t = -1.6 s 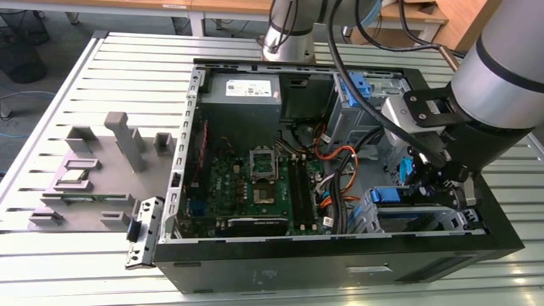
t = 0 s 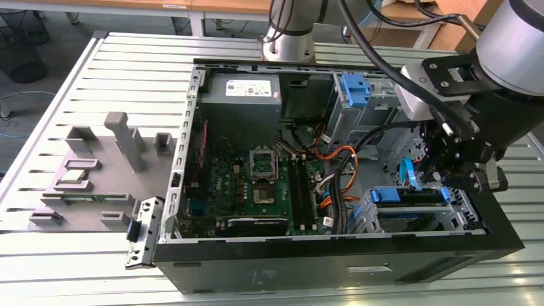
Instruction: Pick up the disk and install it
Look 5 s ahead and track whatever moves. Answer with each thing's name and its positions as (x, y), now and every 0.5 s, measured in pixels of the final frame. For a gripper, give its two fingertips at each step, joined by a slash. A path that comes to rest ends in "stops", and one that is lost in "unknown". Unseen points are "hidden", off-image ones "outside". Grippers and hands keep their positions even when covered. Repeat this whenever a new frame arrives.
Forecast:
gripper: (423, 169)/(427, 178) (426, 166)/(430, 175) (426, 165)/(430, 175) (416, 166)/(420, 176) (406, 167)/(409, 176) (405, 167)/(408, 176) (410, 167)/(414, 176) (422, 167)/(426, 176) (428, 167)/(432, 176) stops

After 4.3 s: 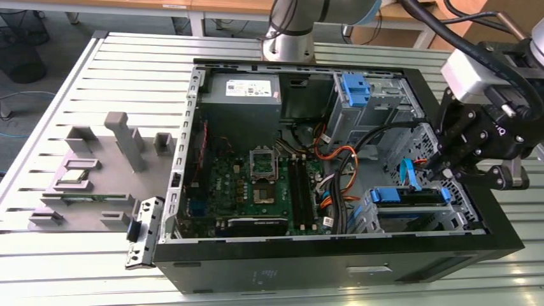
gripper: (429, 167)/(433, 177) (429, 167)/(433, 177) (430, 168)/(434, 177) (430, 168)/(434, 177) (429, 166)/(433, 175) (427, 163)/(430, 172) (424, 158)/(427, 166) (423, 153)/(426, 162) (427, 151)/(431, 160) (433, 151)/(436, 160) (437, 152)/(441, 160)

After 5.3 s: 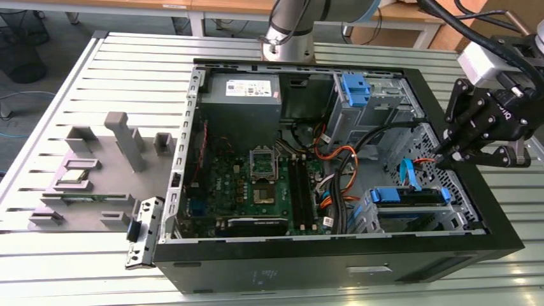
gripper: (439, 153)/(442, 161) (438, 155)/(442, 163) (437, 156)/(441, 164) (434, 158)/(438, 166) (432, 159)/(436, 167) stops

